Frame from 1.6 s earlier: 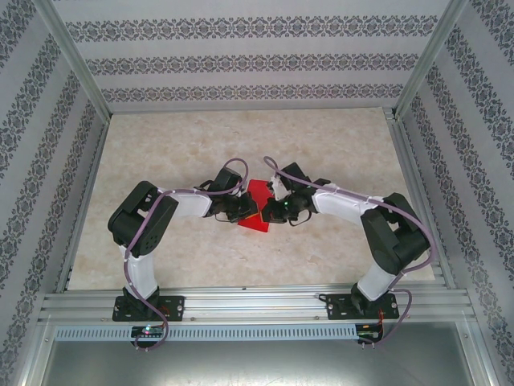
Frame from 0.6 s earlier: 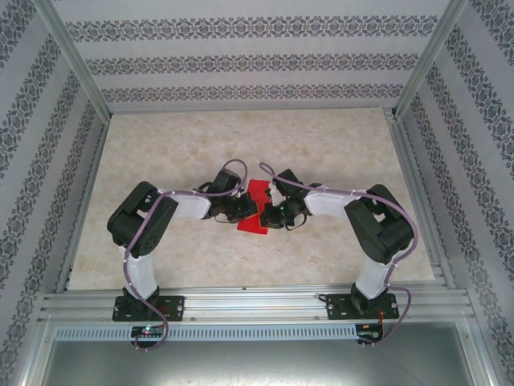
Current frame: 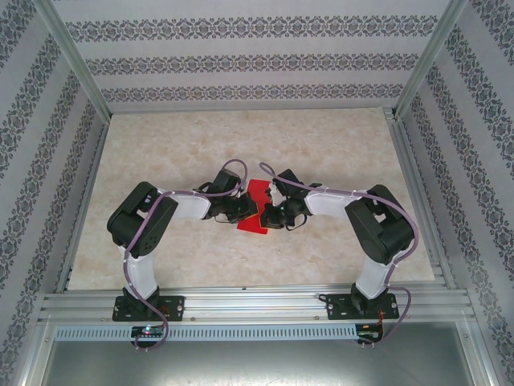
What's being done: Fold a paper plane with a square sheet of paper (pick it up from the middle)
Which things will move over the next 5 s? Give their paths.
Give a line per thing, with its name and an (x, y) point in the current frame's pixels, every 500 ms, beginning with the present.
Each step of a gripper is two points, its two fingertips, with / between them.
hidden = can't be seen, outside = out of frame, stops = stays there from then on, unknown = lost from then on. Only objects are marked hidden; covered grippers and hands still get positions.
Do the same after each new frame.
robot's left gripper: (257, 213)/(257, 213) (257, 213)/(257, 213) (257, 213)/(257, 213) (257, 213)/(257, 213) (257, 213)/(257, 213) (256, 213)/(257, 213) (247, 209)/(248, 209) (226, 195)/(229, 194) (248, 206)/(250, 205) (248, 209)/(249, 208) (247, 210)/(248, 210)

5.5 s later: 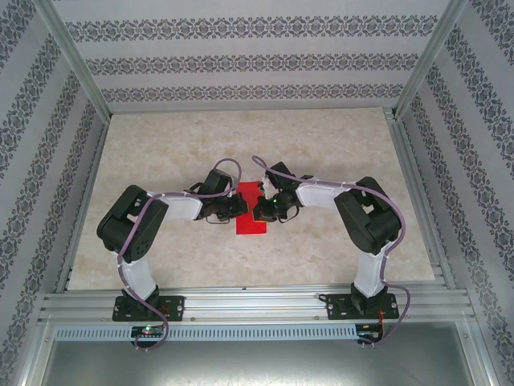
robot's left gripper: (246, 211)/(247, 210) (244, 211)/(245, 211) (244, 211)/(244, 211) (249, 210)/(252, 209) (256, 220)/(258, 219) (245, 213)/(247, 212) (224, 202)/(228, 200) (220, 198)/(233, 190) (228, 210)/(244, 199) (240, 215)/(254, 204) (246, 210)/(252, 205)
robot's right gripper: (255, 220)/(255, 220) (256, 223)/(256, 223) (263, 232)/(263, 232) (264, 233)/(264, 233) (264, 233)/(264, 233) (264, 233)/(264, 233) (263, 231)/(265, 232) (258, 200)/(269, 202) (256, 206)/(258, 206) (260, 203)/(261, 203) (262, 204)/(262, 204)

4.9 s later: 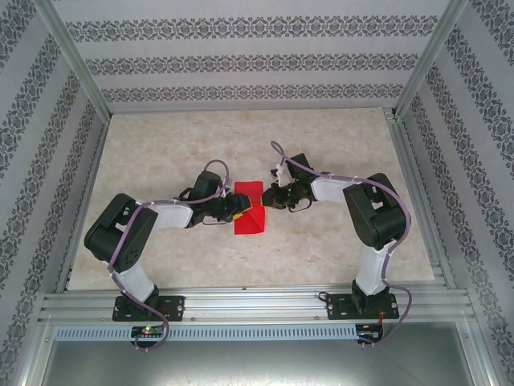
red paper sheet: (250, 207) (241, 195) (233, 182) (221, 183) (209, 202) (217, 205) (226, 206) (236, 205) (247, 204) (251, 210) (251, 212)
robot's left gripper: (245, 212)/(252, 206) (248, 209)/(252, 206) (243, 196)/(243, 196) (216, 178)/(217, 179) (227, 205)/(228, 206) (241, 213)/(248, 216) (243, 214)/(259, 217) (251, 217)/(258, 217) (256, 203)/(264, 203) (215, 184)/(233, 178) (185, 201)/(210, 188)
robot's right gripper: (261, 204)/(262, 204) (261, 204)/(263, 205) (276, 176)/(291, 181) (293, 175)/(317, 182) (300, 180)/(324, 189) (299, 184)/(323, 194) (296, 186)/(318, 197) (273, 198)/(281, 202) (263, 203)/(265, 205) (282, 188)/(288, 192) (239, 208)/(244, 209)

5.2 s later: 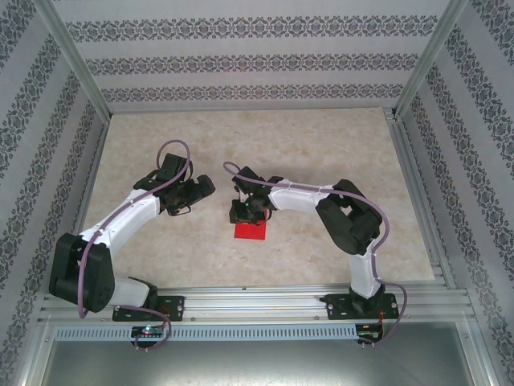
robot's left gripper: (185, 203)/(209, 190) (197, 205)/(219, 193) (242, 207)/(252, 204) (249, 209)/(253, 208) (247, 210)/(249, 210) (247, 210)/(249, 210) (247, 210)/(250, 210) (248, 210)/(250, 209) (247, 201)/(250, 200) stops
robot's right gripper: (235, 221)/(240, 221) (247, 225)/(254, 223) (273, 205)/(288, 211) (276, 212)/(288, 217) (274, 219)/(283, 223) (272, 223)/(280, 226) (273, 224)/(276, 225) (269, 220)/(269, 220) (264, 214)/(264, 214) (260, 212)/(260, 212) (257, 210)/(257, 210)

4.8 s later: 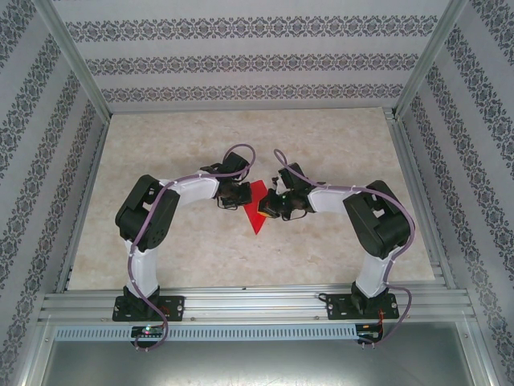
robot's left gripper: (246, 202)/(248, 202) (246, 202)/(248, 202) (246, 202)/(248, 202) (246, 202)/(248, 202) (246, 202)/(248, 202) (246, 202)/(248, 202) (246, 202)/(248, 202) (245, 202)/(249, 202) (234, 200)/(238, 198) (242, 205)/(244, 204) (240, 205)/(242, 204)

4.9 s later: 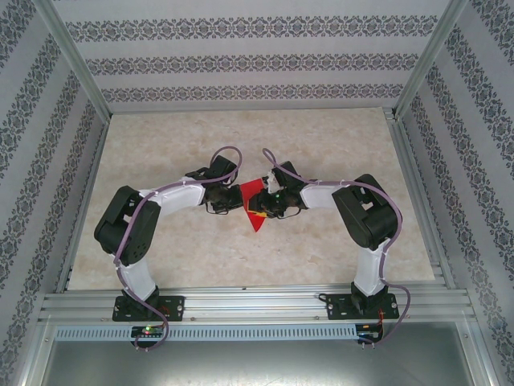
robot's left gripper: (238, 205)/(240, 205) (248, 208)/(249, 208) (250, 211)/(250, 211) (249, 211)/(249, 211) (249, 211)/(249, 211) (248, 211)/(249, 211) (247, 210)/(248, 210) (246, 210)/(247, 210) (246, 210)/(247, 210) (246, 209)/(247, 209) (251, 206)/(256, 205)
robot's right gripper: (249, 210)/(255, 213) (254, 213)/(254, 213) (254, 213)/(254, 213) (254, 213)/(254, 213) (262, 207)/(262, 207) (265, 209)/(265, 209) (266, 205)/(266, 205) (271, 199)/(271, 199) (261, 203)/(261, 203) (262, 208)/(262, 208) (262, 207)/(262, 207)

